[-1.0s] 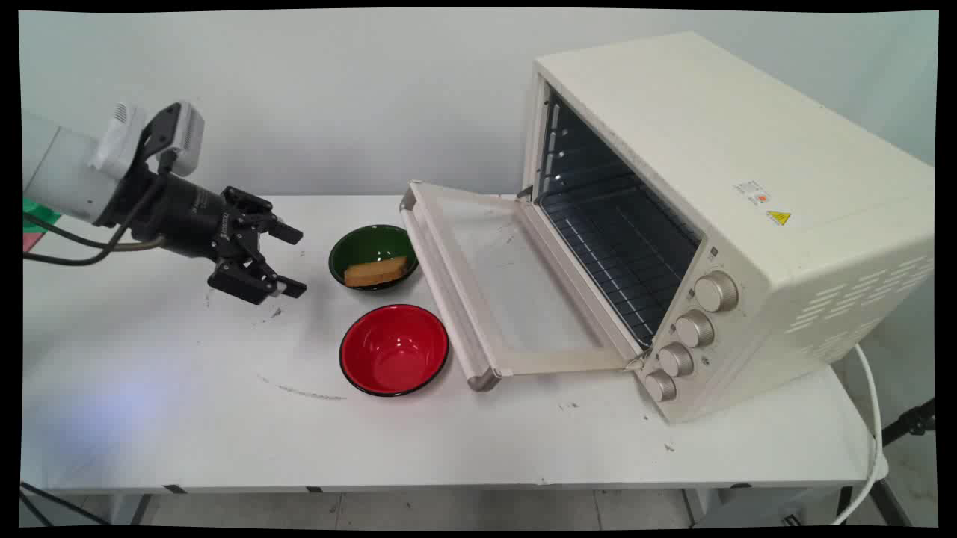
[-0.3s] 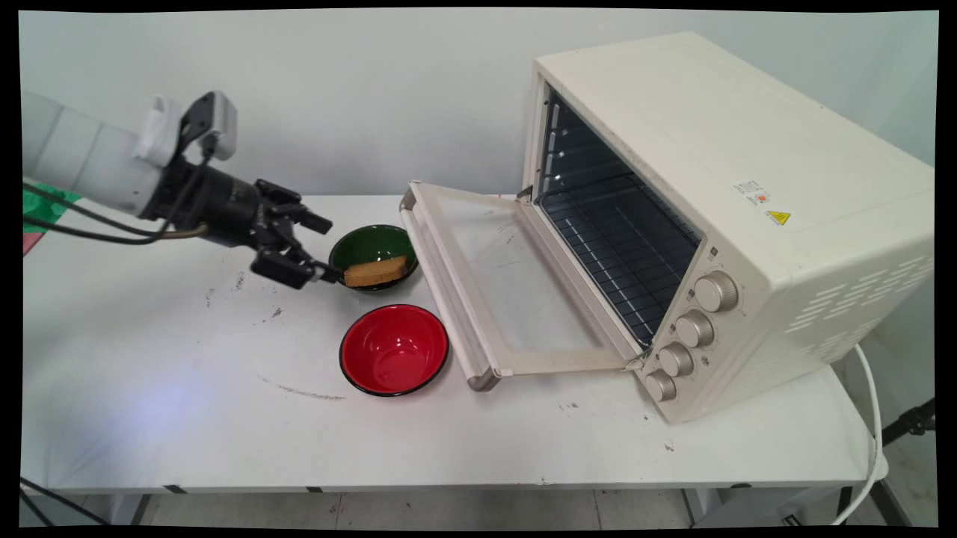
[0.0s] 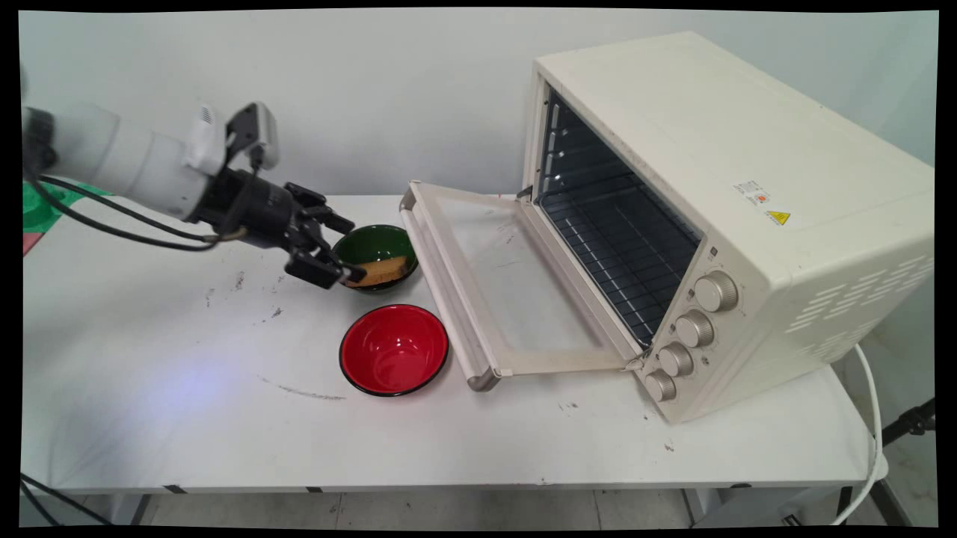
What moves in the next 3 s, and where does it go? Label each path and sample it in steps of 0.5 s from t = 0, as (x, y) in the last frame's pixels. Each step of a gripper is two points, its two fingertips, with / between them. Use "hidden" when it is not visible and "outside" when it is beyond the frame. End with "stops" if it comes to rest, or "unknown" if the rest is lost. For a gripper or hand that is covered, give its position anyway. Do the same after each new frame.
cream oven door with glass window: (510, 282) (510, 282) (510, 282) (510, 282) (516, 274) (527, 260) (538, 247)
black robot gripper: (353, 227)/(363, 275) (376, 245)/(386, 291) (400, 263)/(407, 289) (418, 274)/(422, 284) (433, 262)/(437, 268) (450, 236)/(453, 242) (467, 209)/(470, 215)

